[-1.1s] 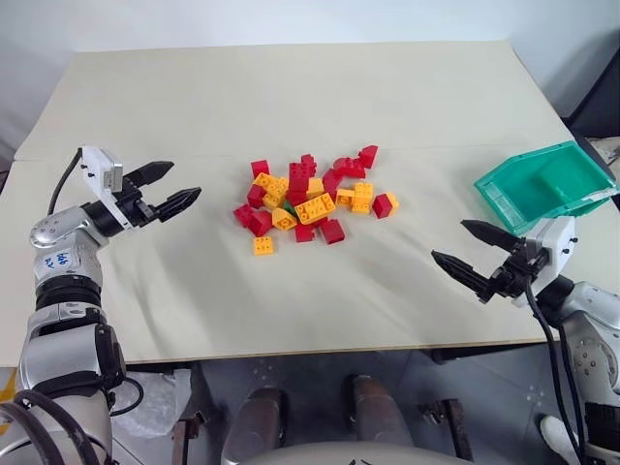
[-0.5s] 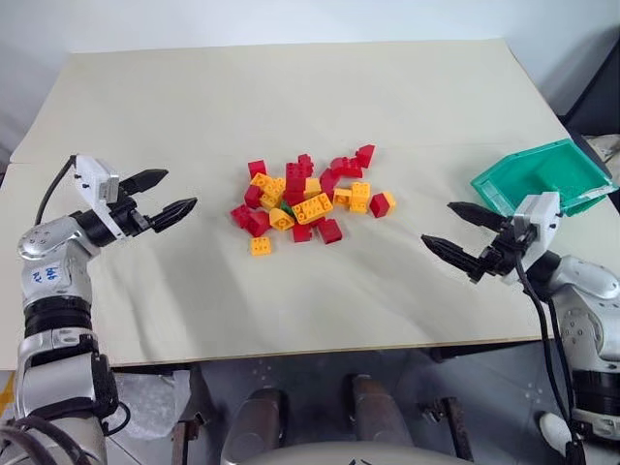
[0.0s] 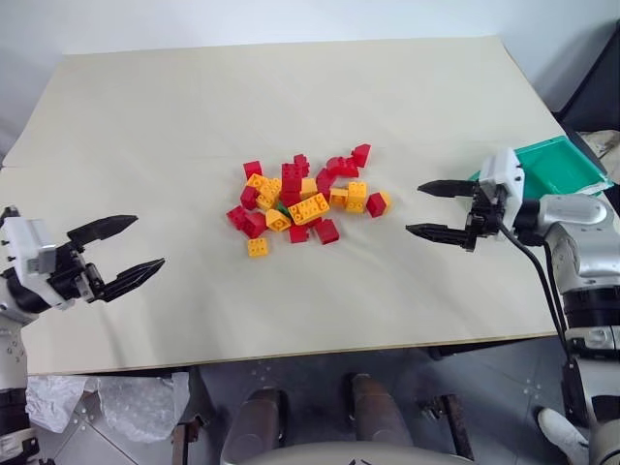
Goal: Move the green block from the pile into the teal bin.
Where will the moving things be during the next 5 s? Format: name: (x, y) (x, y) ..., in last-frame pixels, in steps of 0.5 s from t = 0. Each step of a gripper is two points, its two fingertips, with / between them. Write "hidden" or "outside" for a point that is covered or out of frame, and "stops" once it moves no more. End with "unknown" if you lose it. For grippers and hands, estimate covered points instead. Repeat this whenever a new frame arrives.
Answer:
green block: (285, 208) (281, 210) (279, 210) hidden (271, 212) hidden (289, 193) (301, 187) stops
long yellow block: (309, 208) (305, 210) (303, 210) (301, 209) (299, 207) hidden hidden hidden (359, 226) stops
red notched block: (301, 165) (297, 165) (295, 165) (291, 165) (267, 146) (259, 147) (260, 146) (267, 146) (274, 146) (277, 145) (272, 146)
red square block: (292, 177) (287, 178) (285, 178) hidden (274, 175) (292, 157) (293, 157) (299, 156) (306, 156) (307, 157) hidden
red square block: (290, 198) (286, 198) (284, 199) hidden (272, 200) (269, 179) (265, 168) (271, 169) stops
yellow square block: (308, 187) (304, 188) (302, 188) hidden hidden hidden hidden (308, 167) (315, 168) (316, 168) hidden
left gripper: (138, 217)/(165, 260) (140, 225)/(166, 270) (147, 223)/(170, 272) (150, 210)/(176, 257) (156, 208)/(183, 254) (165, 206)/(193, 252) (163, 205)/(192, 248) (168, 202)/(195, 246) (177, 201)/(201, 246) (176, 202)/(199, 247) (173, 206)/(197, 251)
right gripper: (418, 188)/(405, 228) (378, 192)/(370, 219) (316, 206)/(314, 210) (223, 204)/(222, 208) (274, 171)/(275, 177) (247, 203)/(246, 207) (280, 183)/(281, 189) (358, 180)/(352, 201) (435, 182)/(419, 226) (324, 171)/(308, 207) (300, 177)/(286, 208)

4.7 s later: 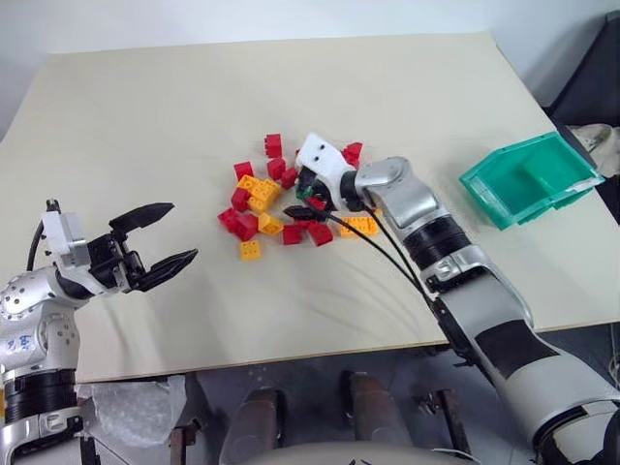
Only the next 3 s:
green block: (306, 187) (305, 187) (304, 188) (327, 176) (456, 154) (526, 168) (517, 191)
left gripper: (174, 205)/(198, 250) (172, 207)/(197, 251) (170, 208)/(197, 253) (189, 203)/(214, 247) (265, 191)/(283, 238) (302, 177)/(318, 223) (281, 175)/(299, 215)
right gripper: (299, 176)/(283, 210) (300, 178)/(288, 206) (300, 180)/(293, 201) (325, 162)/(316, 188) (459, 138)/(439, 166) (531, 139)/(508, 163) (523, 150)/(498, 171)

